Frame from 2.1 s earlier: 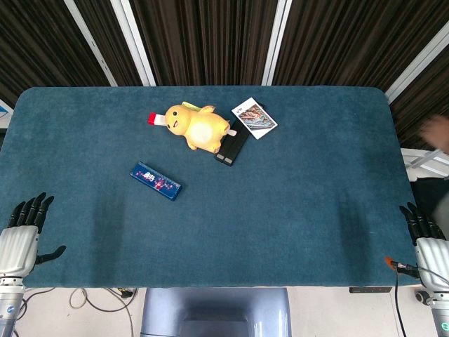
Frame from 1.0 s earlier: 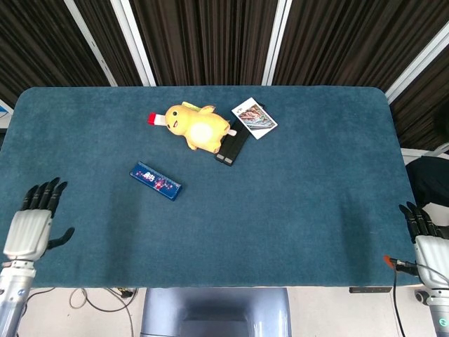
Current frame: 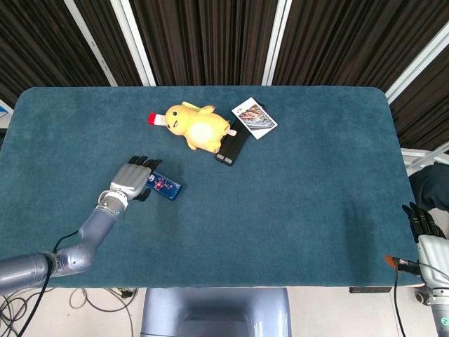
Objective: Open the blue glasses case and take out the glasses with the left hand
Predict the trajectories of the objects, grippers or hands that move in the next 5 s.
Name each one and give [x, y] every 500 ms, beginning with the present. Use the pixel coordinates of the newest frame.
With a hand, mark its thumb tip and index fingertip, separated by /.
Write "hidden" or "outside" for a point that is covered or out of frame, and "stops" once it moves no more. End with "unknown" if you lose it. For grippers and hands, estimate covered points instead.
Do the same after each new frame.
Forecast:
blue glasses case: [156, 181] [156, 181] [153, 190] [145, 199] [144, 200] [144, 200] [144, 200] [144, 200] [143, 200] stops
left robot hand: [149, 190]/[161, 161] [152, 195]/[163, 167] [147, 203]/[159, 175] [133, 214]/[145, 185] [133, 210]/[141, 173] [130, 216]/[131, 178] [127, 215]/[126, 176] [126, 214]/[125, 176] [126, 214]/[124, 176] [124, 210]/[125, 175] [124, 203]/[126, 172]

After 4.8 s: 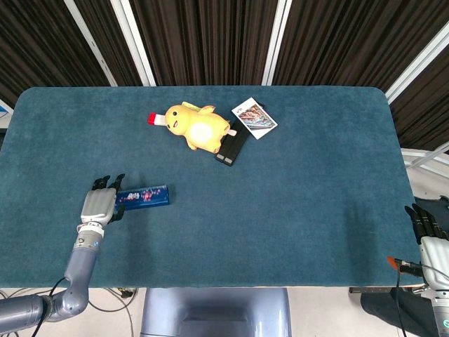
blue glasses case: [142, 198] [142, 196] [142, 191] [142, 187] [142, 187] [140, 190] [143, 204] [144, 209] [144, 210] [140, 216] [142, 231]
wire-rimmed glasses: hidden [142, 199] [142, 199] [142, 199] [142, 199] [142, 199] [149, 206] [154, 209] [155, 209] [151, 211] [142, 223]
left robot hand: [123, 206]/[124, 174] [125, 199]/[128, 170] [122, 191]/[123, 160] [118, 194]/[120, 160] [112, 220]/[116, 191] [116, 230]/[123, 206] [138, 240]/[147, 219] [150, 225]/[163, 200] [152, 210]/[167, 187] [140, 209]/[155, 185] [118, 222]/[129, 204]

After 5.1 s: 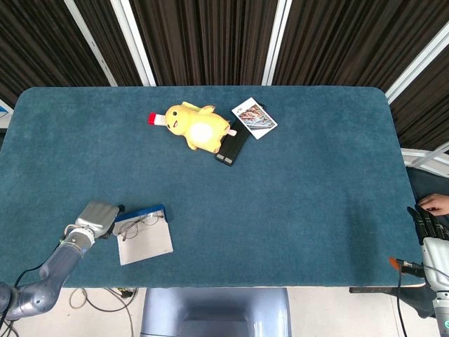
blue glasses case: [143, 234] [143, 234] [143, 234] [143, 234] [143, 234] [141, 237] [135, 230] [129, 208] [122, 207] stops
wire-rimmed glasses: [140, 225] [140, 225] [140, 225] [140, 225] [140, 225] [139, 226] [135, 219] [130, 196] [125, 195] stops
left robot hand: [114, 225]/[123, 209] [123, 219]/[130, 195] [133, 222]/[136, 205] [131, 225]/[132, 209] [134, 221]/[135, 209] [133, 219]/[136, 210] [130, 212]/[133, 203] [125, 192]/[128, 183] [119, 192]/[122, 182] stops

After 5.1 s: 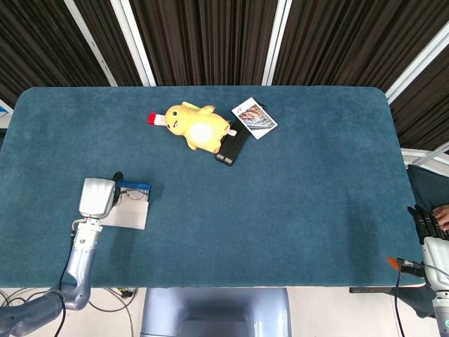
wire-rimmed glasses: [125, 195] [125, 195] [126, 206] [127, 217] [128, 222] [128, 223] [128, 223] [128, 223] [128, 223] [128, 223] [131, 222]
left robot hand: [119, 189]/[121, 179] [119, 188]/[121, 178] [119, 187]/[121, 177] [120, 188]/[121, 174] [122, 189]/[121, 169] [130, 209]/[131, 194] [125, 226]/[126, 214] [125, 225]/[125, 216] [126, 224]/[127, 217] [128, 223]/[128, 218] [130, 221]/[132, 217]

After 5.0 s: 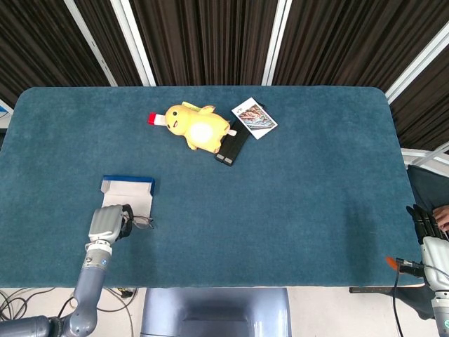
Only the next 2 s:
wire-rimmed glasses: [131, 222] [161, 218] [191, 209] stops
left robot hand: [130, 221]/[132, 217] [161, 216]/[162, 212] [190, 212]/[192, 206] [172, 213]/[174, 194] [90, 245]/[89, 197]

